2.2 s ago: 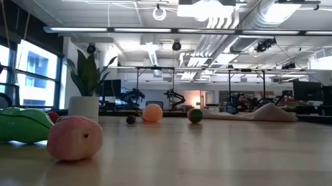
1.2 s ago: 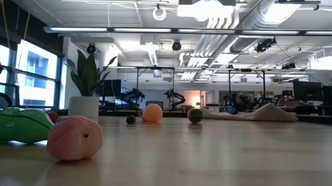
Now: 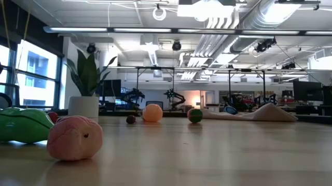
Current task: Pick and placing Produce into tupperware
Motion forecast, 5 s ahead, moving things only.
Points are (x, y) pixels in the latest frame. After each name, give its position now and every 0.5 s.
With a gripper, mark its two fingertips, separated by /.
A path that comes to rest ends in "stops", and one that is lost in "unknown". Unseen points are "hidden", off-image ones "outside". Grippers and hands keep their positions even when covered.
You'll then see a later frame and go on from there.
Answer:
clear plastic container: hidden hidden hidden hidden hidden hidden hidden hidden hidden (330, 114) (309, 114)
right gripper: outside outside outside outside outside outside outside outside outside (280, 119)/(285, 120) (257, 118)/(262, 119)

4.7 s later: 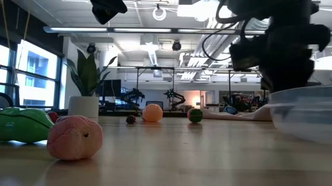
clear plastic container: (330, 114) (296, 114) (250, 113) (222, 113) stops
left gripper: (102, 24)/(104, 24) (102, 24)/(104, 24) (102, 24)/(104, 24) (102, 24)/(104, 24) (102, 24)/(104, 24) (105, 22)/(107, 22) (111, 26)/(113, 26) (120, 29)/(122, 28) (131, 48)/(137, 46) (143, 67)/(152, 63) (152, 75)/(163, 71)
right gripper: (280, 119)/(285, 120) (242, 118)/(247, 119) (198, 117)/(203, 118) (176, 113)/(181, 114) (174, 63)/(178, 65) (198, 36)/(202, 38) (227, 10)/(230, 12) (259, 6)/(261, 8) outside outside outside

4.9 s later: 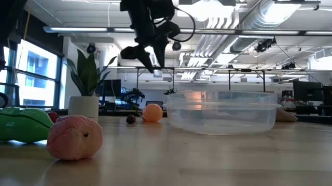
left gripper: (153, 73)/(163, 69) (151, 82)/(164, 79) (146, 86)/(160, 85) (147, 90)/(162, 89) (149, 94)/(163, 93) (149, 99)/(164, 98) (144, 107)/(165, 104) (139, 112)/(168, 110) (141, 117)/(167, 115) (144, 119)/(164, 117) (144, 119)/(164, 118)

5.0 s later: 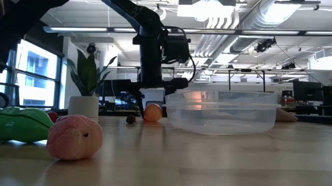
orange toy fruit: (153, 113) (153, 113) (153, 113) (153, 113) (157, 106) (163, 89) (170, 72) (179, 52) (190, 48) (196, 75) (198, 97)
left gripper: (144, 119)/(164, 118) (141, 119)/(168, 117) (140, 118)/(169, 117) (142, 119)/(166, 117) (147, 112)/(167, 110) (154, 95)/(173, 92) (161, 77)/(180, 74) (170, 60)/(190, 54) (180, 58)/(206, 48) (185, 86)/(214, 76) (186, 108)/(216, 98)

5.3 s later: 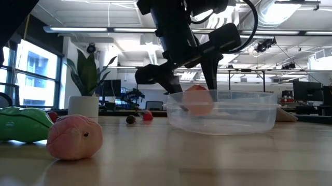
orange toy fruit: (198, 100) (199, 111) (190, 112) (185, 111) stops
left gripper: (186, 111)/(216, 101) (183, 111)/(218, 101) (195, 79)/(223, 67) (190, 69)/(212, 60) (187, 91)/(209, 85) (186, 106)/(207, 102) (185, 111)/(207, 107) (184, 116)/(207, 112) (185, 119)/(206, 115) stops

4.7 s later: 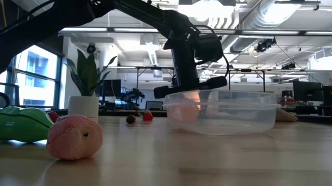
green and red toy produce: hidden hidden hidden hidden hidden hidden (200, 70) (236, 106) (249, 115) (252, 116) (252, 116)
left gripper: (186, 119)/(204, 116) (186, 119)/(204, 116) (186, 119)/(204, 116) (187, 119)/(203, 116) (187, 104)/(203, 101) (186, 86)/(204, 82) (189, 73)/(206, 69) (203, 82)/(216, 78) (205, 84)/(212, 82) (190, 84)/(194, 84) (178, 84)/(181, 84)

